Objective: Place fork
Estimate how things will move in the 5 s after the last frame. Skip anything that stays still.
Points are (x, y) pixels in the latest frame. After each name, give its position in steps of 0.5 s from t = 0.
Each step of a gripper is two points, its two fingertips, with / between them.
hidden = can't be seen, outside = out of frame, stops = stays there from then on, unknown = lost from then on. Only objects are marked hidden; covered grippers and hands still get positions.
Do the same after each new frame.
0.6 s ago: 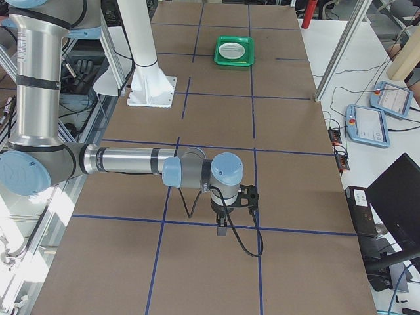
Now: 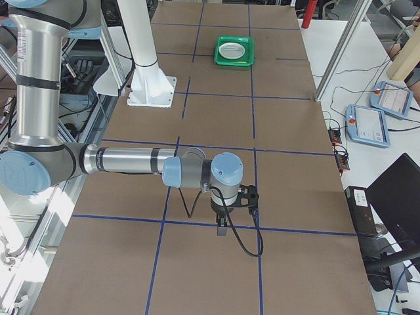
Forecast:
pale plastic fork: (232, 51) (232, 51) (232, 51) (232, 51) (232, 51) (232, 51) (232, 50) (232, 47) (233, 43) stops
right gripper: outside outside (240, 31)/(240, 28) (238, 38)/(238, 36) (234, 51)/(234, 49) (233, 52)/(233, 51) (233, 52)/(233, 50) (233, 48)/(233, 47) (234, 44)/(234, 43) (235, 40)/(235, 39) (236, 41)/(236, 39)

